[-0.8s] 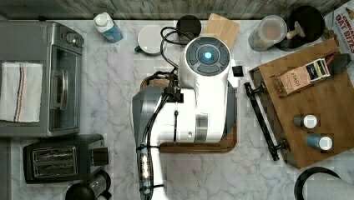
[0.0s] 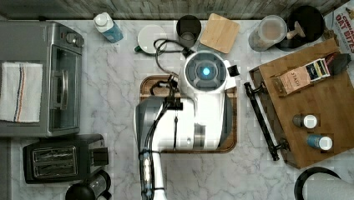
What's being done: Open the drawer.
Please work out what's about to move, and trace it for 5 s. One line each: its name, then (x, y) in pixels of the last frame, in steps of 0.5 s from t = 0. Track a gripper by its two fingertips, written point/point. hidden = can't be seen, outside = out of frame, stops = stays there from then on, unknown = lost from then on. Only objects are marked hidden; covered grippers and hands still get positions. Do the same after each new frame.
wooden drawer with black handle: (303, 105) (303, 105) (303, 105) (303, 105) (303, 105) (303, 105) (303, 105) (303, 105) (303, 105) (303, 105) (295, 109)
gripper: (205, 99)/(180, 86) (207, 108)/(180, 110) (233, 107)/(208, 114) (262, 108)/(237, 116) (269, 105)/(244, 114) (273, 112)/(249, 120) (279, 120)/(256, 127) (273, 124)/(250, 130) (268, 121)/(246, 127) (268, 121)/(246, 127) (265, 119)/(245, 128)

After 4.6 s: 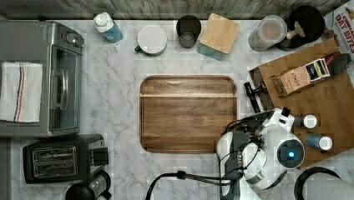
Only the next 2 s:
wooden drawer with black handle: (303, 105) (293, 110) (282, 114) (269, 120) (253, 127)
gripper: (268, 121)/(246, 126) (264, 120)/(243, 130) (244, 126)/(225, 136) (222, 135)/(202, 143) (213, 140)/(192, 147)

